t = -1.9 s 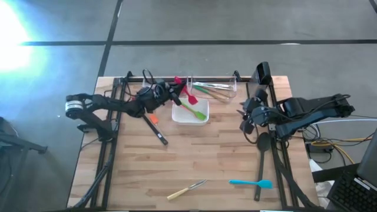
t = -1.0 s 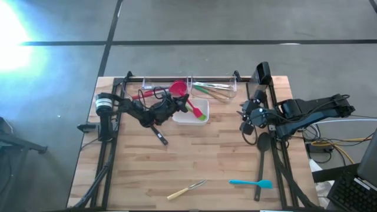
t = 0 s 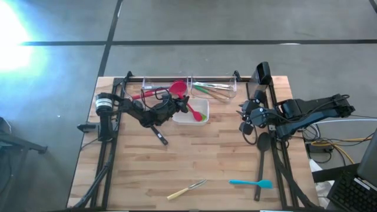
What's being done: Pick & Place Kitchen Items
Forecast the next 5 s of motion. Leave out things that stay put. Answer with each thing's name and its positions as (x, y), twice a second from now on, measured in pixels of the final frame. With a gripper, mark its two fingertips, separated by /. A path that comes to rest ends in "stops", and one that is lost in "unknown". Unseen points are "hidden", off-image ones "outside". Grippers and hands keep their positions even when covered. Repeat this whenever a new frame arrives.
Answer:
robot's left gripper: (186, 96)/(189, 97) (187, 98)/(191, 100) (180, 101)/(184, 106) (171, 98)/(172, 105) (154, 98)/(155, 106) (144, 106)/(144, 113) (146, 113)/(145, 120) (145, 113)/(143, 119) (144, 114)/(141, 119) (143, 116)/(141, 118) (139, 118)/(138, 120)

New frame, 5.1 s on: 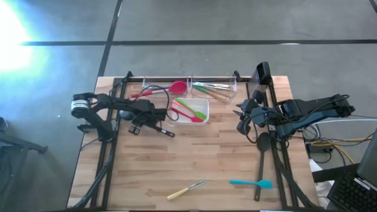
black ladle with white label: (145, 124) (149, 121) (154, 115) (173, 99) (194, 96) (210, 98) (212, 97) (220, 96) (223, 113) (221, 117) (223, 118)
robot's left gripper: (139, 119)/(138, 121) (145, 120)/(145, 122) (157, 114)/(157, 117) (175, 94)/(177, 97) (195, 92)/(197, 94) (210, 95)/(211, 98) (211, 95)/(212, 98) (208, 96)/(212, 106) (218, 108)/(218, 119) (221, 108)/(221, 120) (218, 111)/(218, 122)
robot's right gripper: (234, 111)/(236, 106) (233, 110)/(235, 106) (233, 110)/(235, 106) (218, 103)/(220, 98) (209, 100)/(212, 95) (213, 89)/(217, 85) (214, 86)/(214, 85) (218, 88)/(218, 88) (217, 110)/(217, 110) (214, 111)/(214, 111) (215, 112)/(215, 112)

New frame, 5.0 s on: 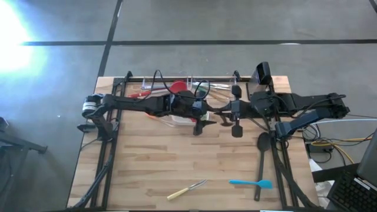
black ladle with white label: (223, 118) (229, 123) (224, 121) (221, 119) (220, 117) (219, 115) (198, 102) (172, 86) (161, 74) (161, 75) (159, 72)
red ladle with metal stem: (161, 91) (161, 91) (161, 91) (161, 91) (161, 91) (161, 91) (161, 91) (161, 91) (161, 91) (163, 79) (163, 81)
robot's left gripper: (218, 111)/(218, 122) (203, 110)/(203, 120) (206, 112)/(205, 122) (215, 108)/(215, 120) (216, 108)/(216, 117) (217, 110)/(217, 112) (214, 107)/(214, 108) (179, 85)/(179, 86) (157, 68)/(158, 69) (155, 69)/(155, 70) (153, 65)/(154, 65)
robot's right gripper: (215, 112)/(215, 112) (219, 122)/(219, 122) (210, 122)/(210, 122) (210, 118)/(210, 117) (213, 115)/(213, 115) (213, 115)/(213, 114) (216, 114)/(216, 111) (235, 113)/(235, 109) stops

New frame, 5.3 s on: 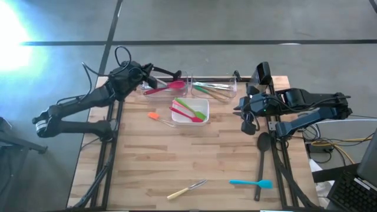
black ladle with white label: (157, 70) (161, 73) (162, 77) (160, 80) (163, 85) stops
robot's left gripper: (152, 64)/(153, 64) (156, 67)/(157, 67) (159, 70)/(160, 71) (160, 78)/(161, 79) (152, 85)/(152, 87) (144, 85)/(145, 87) (151, 90)/(152, 93) (154, 109)/(155, 112) (154, 121)/(155, 123) (163, 125)/(163, 128) (172, 117)/(173, 120)
robot's right gripper: (234, 113)/(234, 110) (233, 113)/(234, 111) (234, 114)/(234, 111) (234, 114)/(234, 111) (233, 114)/(234, 111) (233, 113)/(234, 111) (233, 113)/(234, 111) (233, 113)/(234, 111) (234, 114)/(234, 112) (236, 132)/(236, 132) (253, 167)/(253, 166)

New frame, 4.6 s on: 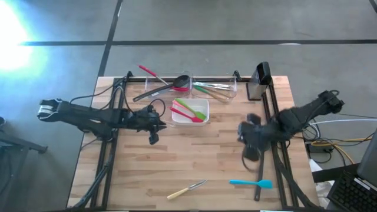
blue silicone spatula: (253, 183) (253, 183) (253, 183) (253, 183) (253, 183) (245, 160) (237, 138) (224, 118) (205, 105) (188, 108) (189, 108)
robot's left gripper: (166, 125)/(166, 127) (173, 116)/(174, 119) (174, 116)/(174, 118) (173, 116)/(174, 119) (172, 117)/(173, 120) (172, 117)/(173, 119) (170, 114)/(171, 117) (166, 109)/(167, 112) stops
robot's right gripper: (238, 140)/(238, 140) (254, 171)/(255, 170) (256, 185)/(258, 178) (255, 188)/(256, 180) (256, 184)/(256, 182) (253, 171)/(253, 171) (241, 140)/(241, 139) (218, 118)/(218, 117) (201, 106)/(201, 106) (187, 110)/(187, 109) (187, 111)/(187, 111)

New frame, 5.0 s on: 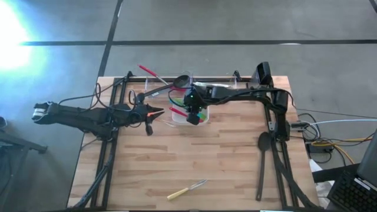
robot's left gripper: (164, 109)/(165, 112) (164, 109)/(164, 111) (164, 109)/(164, 111) (164, 109)/(164, 111) (165, 125)/(165, 127) (170, 157)/(171, 159) (174, 181)/(175, 185) (172, 191)/(174, 197) (172, 194)/(174, 200) (170, 188)/(172, 194) (169, 180)/(170, 186)
robot's right gripper: (187, 111)/(187, 111) (191, 113)/(191, 112) (191, 114)/(192, 111) (193, 117)/(193, 113) (214, 128)/(214, 124) (232, 111)/(232, 109) (236, 114)/(237, 111) (235, 120)/(236, 118) (234, 121)/(235, 119) stops

